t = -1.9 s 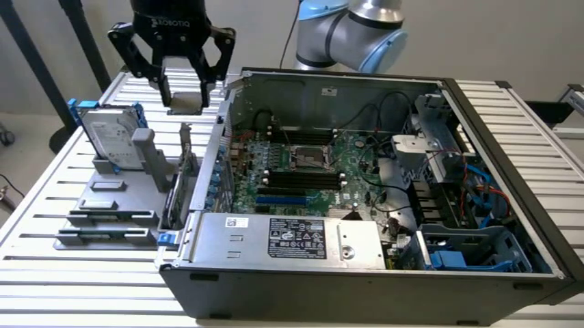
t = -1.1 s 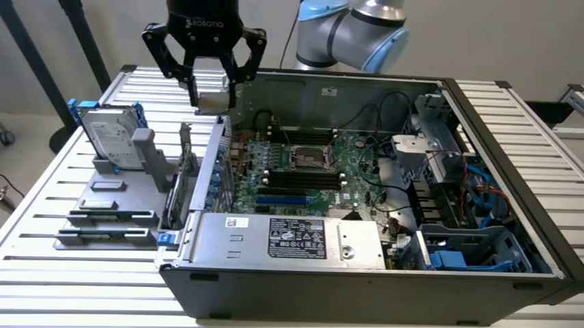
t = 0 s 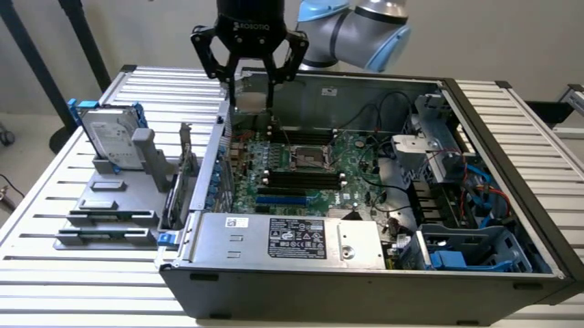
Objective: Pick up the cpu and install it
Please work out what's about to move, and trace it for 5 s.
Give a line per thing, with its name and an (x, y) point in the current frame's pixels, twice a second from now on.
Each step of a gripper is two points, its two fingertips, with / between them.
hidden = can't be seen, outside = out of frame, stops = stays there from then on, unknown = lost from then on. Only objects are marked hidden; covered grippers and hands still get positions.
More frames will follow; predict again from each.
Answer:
silver square CPU: (251, 104) (264, 105) (276, 106) (289, 107) (302, 108) (308, 111) (311, 113) (311, 115) (311, 117) stops
gripper: (267, 104)/(236, 104) (282, 105)/(252, 104) (294, 104)/(265, 103) (305, 105)/(277, 105) (315, 110)/(287, 109) (321, 112)/(294, 112) (323, 114)/(297, 113) (324, 117)/(298, 116) (324, 119)/(298, 118) stops

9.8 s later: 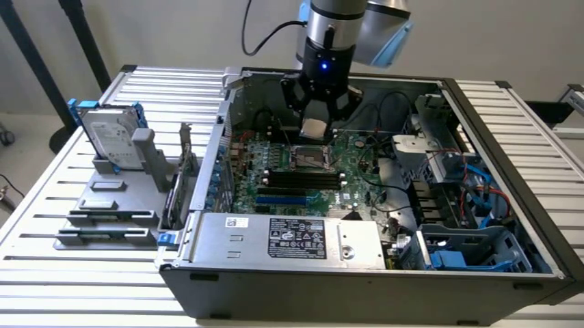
silver square CPU: (314, 129) (314, 131) (313, 132) (313, 133) (313, 135) (313, 136) (313, 138) (313, 139) (313, 141) stops
gripper: (325, 132)/(303, 127) (325, 134)/(303, 127) (325, 136)/(304, 128) (325, 138)/(304, 129) (324, 141)/(305, 130) (324, 143)/(306, 131) (323, 145)/(307, 133) (322, 147)/(308, 134) (322, 149)/(309, 135) stops

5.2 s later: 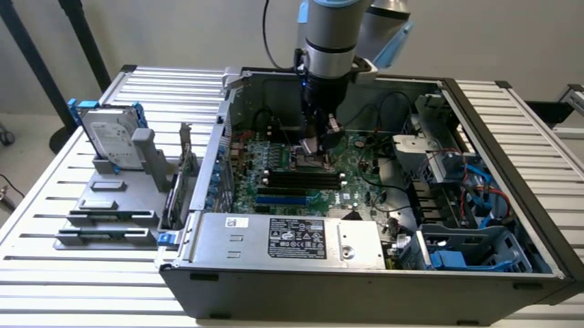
gripper: (320, 154)/(311, 138) (319, 155)/(313, 139) (318, 155)/(314, 140) (317, 156)/(314, 140) (316, 156)/(314, 140) (314, 158)/(313, 142) (312, 159)/(311, 143) stops

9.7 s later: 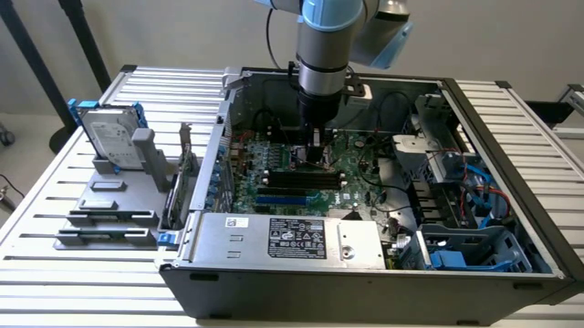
gripper: (310, 165)/(310, 149) (310, 165)/(310, 149) (310, 165)/(310, 150) (310, 166)/(309, 150) (310, 166)/(309, 150) (310, 166)/(309, 150) (310, 167)/(309, 148) (310, 166)/(310, 148) (310, 163)/(309, 145) (306, 160)/(306, 143) (297, 155)/(297, 146)

